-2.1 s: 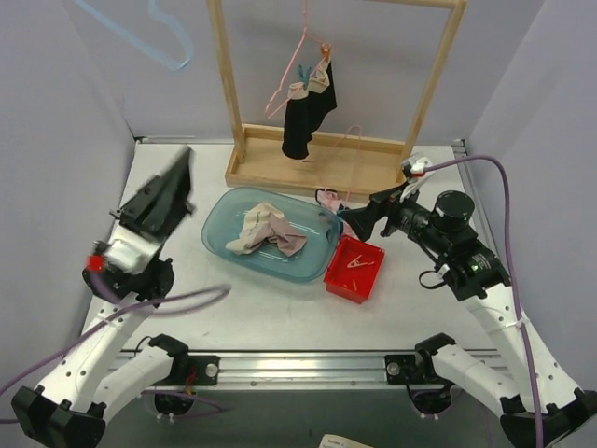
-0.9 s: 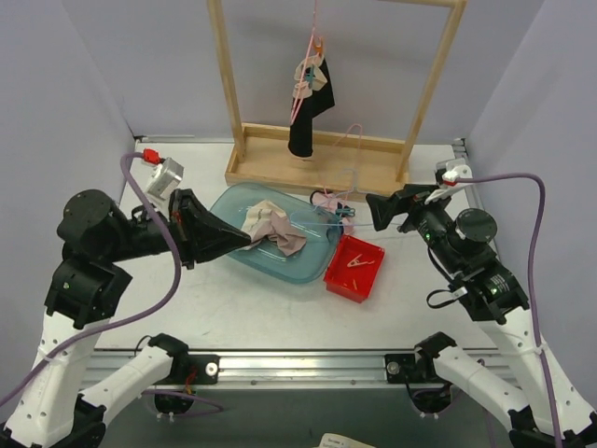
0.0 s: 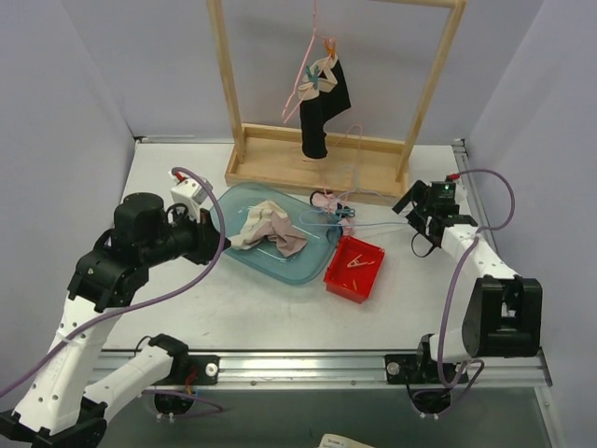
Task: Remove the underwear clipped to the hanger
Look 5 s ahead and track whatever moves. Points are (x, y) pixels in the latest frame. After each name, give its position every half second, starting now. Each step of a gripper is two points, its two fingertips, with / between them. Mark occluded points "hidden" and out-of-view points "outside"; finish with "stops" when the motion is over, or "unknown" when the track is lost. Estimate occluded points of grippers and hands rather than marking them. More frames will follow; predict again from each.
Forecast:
light blue wire hanger: (352, 206) (352, 206) (352, 207) (355, 197) (356, 189) (345, 203) (340, 198) (317, 206) (293, 239) (281, 293) (284, 327)
robot's left gripper: (228, 241)/(230, 242) (230, 242)/(232, 243) (230, 243)/(233, 244) (230, 243)/(232, 244) (251, 249)/(264, 259) (273, 250)/(276, 259) (290, 266)/(296, 276) (286, 275)/(286, 275) (250, 304)/(250, 304) (231, 359)/(231, 359) (217, 378)/(217, 378)
robot's right gripper: (395, 209)/(420, 229) (376, 209)/(393, 231) (379, 214)/(380, 216) (386, 184)/(386, 186) (391, 187)/(391, 188) (379, 200)/(378, 201) (371, 200)/(370, 200) (369, 199)/(369, 201) (384, 210)/(413, 204) (352, 262)/(368, 230) (349, 314)/(341, 284)

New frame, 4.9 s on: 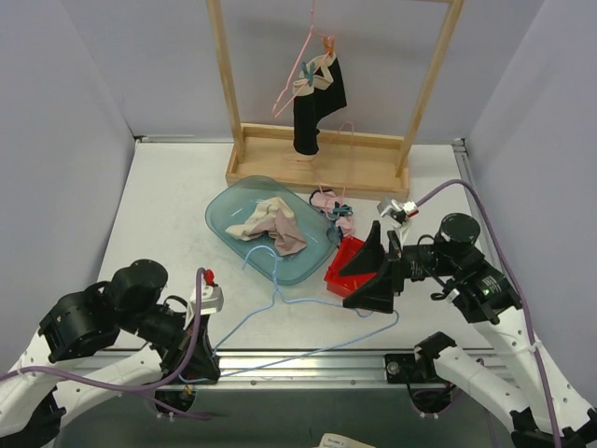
light blue wire hanger: (285, 326) (276, 332) (274, 332) (277, 316) (321, 252) (430, 159) (418, 82) (407, 52) (408, 54) (414, 53) (413, 57)
robot's left gripper: (220, 376)/(220, 376) (210, 380)/(210, 380) (209, 381)/(209, 381) (213, 346)/(218, 378) (183, 258)/(219, 269) (173, 234)/(212, 237) (186, 237)/(223, 241) (188, 238)/(225, 242) (192, 239)/(228, 243) (193, 239)/(229, 244) (197, 233)/(233, 239)
robot's right gripper: (344, 302)/(339, 272) (351, 358)/(345, 329) (353, 354)/(353, 339) (355, 351)/(355, 348) (361, 309)/(363, 307) (424, 238)/(428, 238) (395, 158)/(399, 158) (398, 110)/(401, 111) (403, 107)/(406, 107) (397, 123)/(409, 125) (404, 138)/(441, 149)

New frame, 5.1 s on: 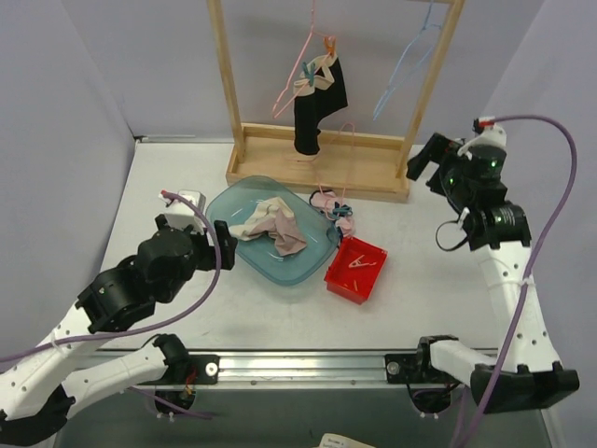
pink wire hanger: (333, 164) (333, 164) (333, 164) (333, 164) (334, 164) (350, 159) (381, 146) (388, 143) (384, 158) (390, 162) (384, 158)
pink underwear with dark trim: (334, 212) (334, 212) (334, 212) (334, 212) (335, 212) (345, 209) (373, 205) (392, 211) (385, 223) (397, 233) (396, 231)
red plastic bin: (356, 270) (356, 270) (356, 270) (356, 270) (356, 270) (356, 270) (365, 272) (378, 277) (370, 284) (376, 290) (376, 290)
robot's left gripper: (200, 234)/(236, 239) (214, 194)/(214, 194) (234, 178)/(234, 178) (255, 222)/(255, 222) (248, 236)/(248, 236) (246, 235)/(246, 235) (245, 234)/(245, 234) (245, 233)/(245, 233) stops
robot's right gripper: (410, 161)/(446, 176) (412, 196)/(414, 197) (377, 206)/(379, 207) (349, 196)/(367, 202) (337, 197)/(349, 204) (354, 192)/(355, 193) (384, 165)/(384, 167) (394, 171)/(395, 173) (392, 183)/(394, 184) (398, 193)/(400, 194) (395, 159)/(396, 160)

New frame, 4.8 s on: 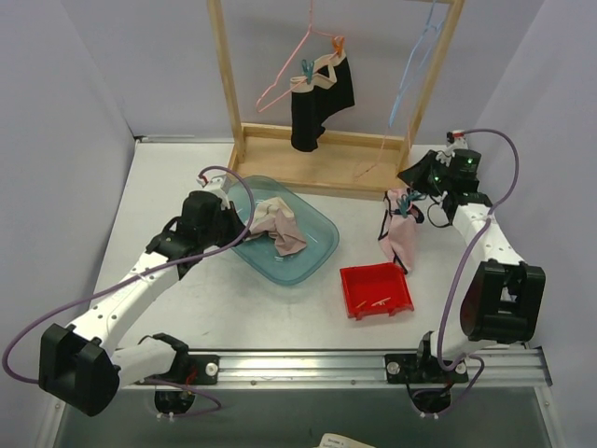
pink wire hanger: (393, 157) (368, 159) (343, 161) (322, 152) (316, 154) (340, 159) (352, 166) (357, 178) (354, 191) stops
pink underwear with dark trim: (400, 230) (388, 233) (375, 236) (364, 249) (361, 266) (365, 271) (368, 287) (370, 304) (369, 313) stops
black underwear with beige waistband: (320, 98) (320, 98) (321, 98) (310, 105) (327, 101) (324, 102) (323, 102) (319, 102) stops
robot's left gripper: (249, 232)/(249, 232) (248, 231)/(248, 231) (250, 231)/(250, 231) (260, 233)/(261, 233) (303, 251)/(306, 259) (264, 244)/(270, 253) (305, 246)/(312, 254) (294, 215)/(301, 222) (301, 202)/(307, 205) (309, 208)/(312, 212) (307, 205)/(311, 209)
robot's right gripper: (400, 176)/(402, 177) (386, 144)/(386, 144) (362, 175)/(361, 177) (350, 182)/(349, 183) (339, 199)/(339, 199) (362, 199)/(362, 199) (366, 216)/(366, 215) (372, 228)/(371, 227) (370, 242)/(369, 241) stops

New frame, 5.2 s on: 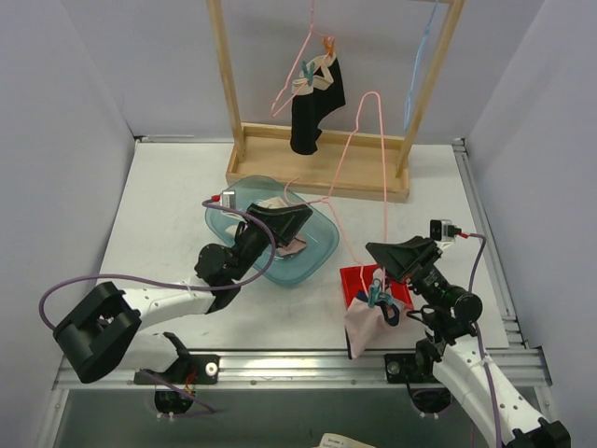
pink wire hanger: (357, 196) (354, 200) (354, 200) (353, 201) (350, 204) (349, 204) (348, 204) (346, 204) (343, 204) stops
robot's left gripper: (306, 205)/(310, 208) (312, 211)/(317, 213) (309, 209)/(314, 210) (304, 205)/(310, 205) (295, 198)/(301, 197) (294, 196)/(300, 196) (293, 190)/(299, 190) (280, 184)/(286, 184) (279, 179)/(285, 179) (274, 183)/(283, 179) (278, 190)/(288, 184)
robot's right gripper: (370, 244)/(368, 243) (367, 243)/(365, 242) (367, 243)/(366, 242) (366, 242)/(365, 242) (365, 245)/(363, 245) (363, 244)/(361, 244) (363, 244)/(361, 244) (361, 242)/(359, 242) (358, 240)/(357, 241) stops

